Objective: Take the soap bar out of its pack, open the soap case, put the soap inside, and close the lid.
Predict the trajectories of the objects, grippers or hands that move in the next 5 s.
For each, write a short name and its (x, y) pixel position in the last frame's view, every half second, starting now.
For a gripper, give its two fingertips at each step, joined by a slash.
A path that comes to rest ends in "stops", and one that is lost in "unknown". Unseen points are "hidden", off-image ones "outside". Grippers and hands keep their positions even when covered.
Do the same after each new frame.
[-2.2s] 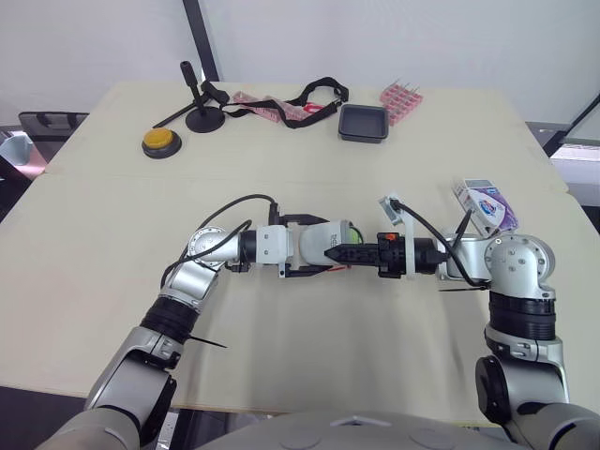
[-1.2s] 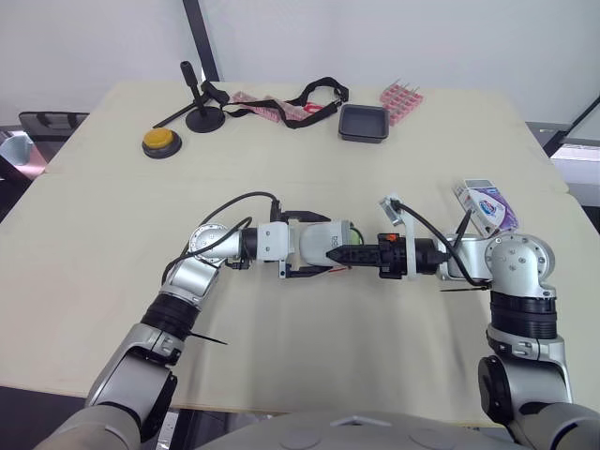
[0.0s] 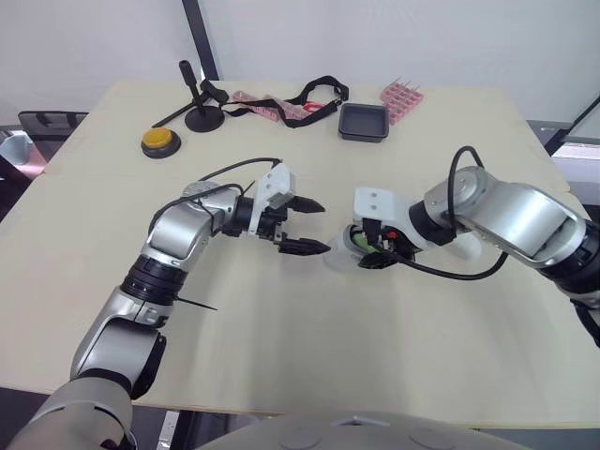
white soap case body: (349, 248) (350, 245) (347, 247) (348, 246) (350, 246) (350, 245) (350, 245) (348, 245) (342, 245) (336, 246) (332, 249)
green soap bar: (358, 245) (359, 244) (357, 245) (357, 244) (358, 244) (358, 243) (358, 243) (356, 243) (348, 242) (340, 241) (335, 244)
left gripper: (331, 248)/(326, 209) (347, 267)/(344, 225) (350, 266)/(346, 224) (351, 264)/(348, 225) (353, 258)/(350, 231) (355, 257)/(351, 230) (357, 257)/(353, 230) (357, 257)/(353, 230) (350, 257)/(345, 230) (343, 257)/(337, 231) (338, 261)/(333, 235)
right gripper: (358, 264)/(356, 233) (356, 263)/(354, 232) (353, 264)/(352, 233) (354, 263)/(353, 233) (354, 262)/(353, 233) (355, 261)/(354, 232) (355, 261)/(354, 232) (355, 262)/(355, 232) (356, 268)/(358, 234) (356, 274)/(361, 236) (387, 274)/(399, 237)

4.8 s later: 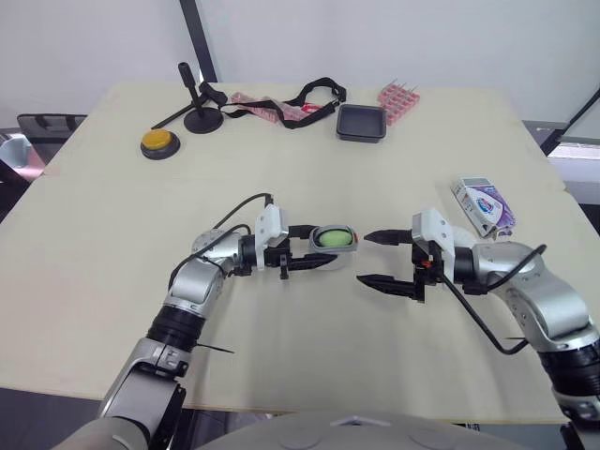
white soap case body: (332, 247) (333, 254) (335, 259) (338, 261) (341, 262) (342, 262) (342, 261) (341, 261) (343, 257) stops
green soap bar: (335, 240) (335, 249) (338, 255) (341, 257) (343, 258) (344, 258) (345, 257) (344, 257) (346, 252) (348, 248) hidden
white soap case lid: (459, 240) (459, 240) (459, 240) (459, 240) (459, 240) (459, 240) (459, 240) (456, 239) (407, 232) (361, 231) (350, 240)
left gripper: (338, 257)/(333, 232) (338, 267)/(334, 239) (340, 272)/(336, 244) (343, 274)/(339, 245) (345, 276)/(342, 246) (346, 276)/(342, 247) (346, 275)/(342, 246) (346, 275)/(342, 246) (349, 270)/(345, 242) (352, 265)/(347, 239) (352, 265)/(347, 239)
right gripper: (356, 278)/(363, 237) (433, 268)/(453, 236) (496, 269)/(524, 241) (495, 260)/(518, 232) (464, 251)/(480, 222) (450, 254)/(465, 224) (449, 252)/(463, 226) (450, 248)/(461, 226) (404, 245)/(409, 218) (361, 247)/(360, 215) (350, 254)/(348, 222)

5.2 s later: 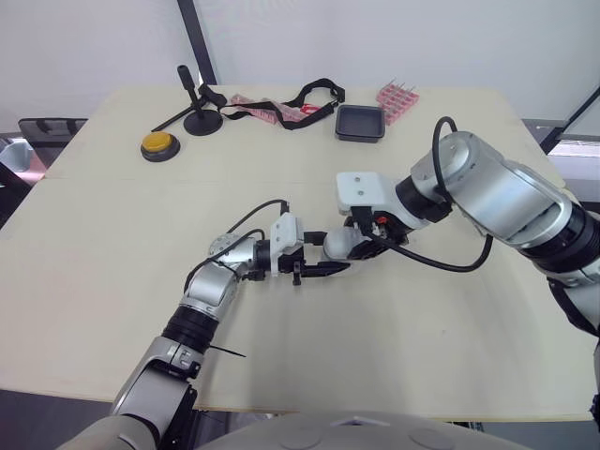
right gripper: (346, 257)/(344, 225) (347, 256)/(344, 224) (346, 256)/(342, 224) (349, 262)/(344, 225) (361, 265)/(356, 227) (361, 263)/(357, 226) (362, 260)/(358, 225) (361, 254)/(357, 224) (359, 253)/(355, 224) (357, 254)/(353, 225) (354, 255)/(350, 226)

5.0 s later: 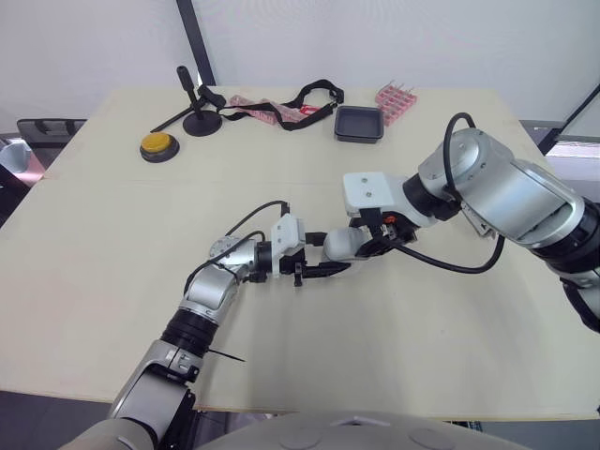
right gripper: (354, 255)/(350, 226) (356, 267)/(352, 226) (388, 281)/(385, 247) (400, 280)/(405, 261) (409, 251)/(409, 248) (347, 217)/(347, 214) (337, 228)/(337, 225) (339, 233)/(339, 231) (340, 235)/(340, 233) (340, 235)/(340, 233) (365, 239)/(367, 222)

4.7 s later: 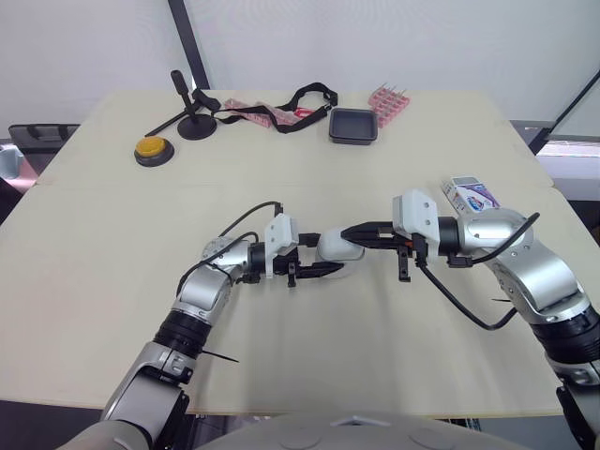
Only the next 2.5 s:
white soap case body: (338, 257) (338, 255) (335, 253) (329, 268) (327, 272) (319, 273)
white soap case lid: (340, 245) (340, 242) (336, 231) (328, 238) (326, 240) (319, 241)
left gripper: (345, 265)/(340, 240) (345, 262)/(339, 238) (341, 254)/(333, 236) (337, 257)/(329, 251) (342, 263)/(328, 257) (298, 251)/(282, 233)
right gripper: (340, 235)/(340, 233) (381, 241)/(385, 215) (380, 290)/(383, 241) (382, 297)/(385, 248) (383, 300)/(385, 251) (385, 292)/(389, 247)

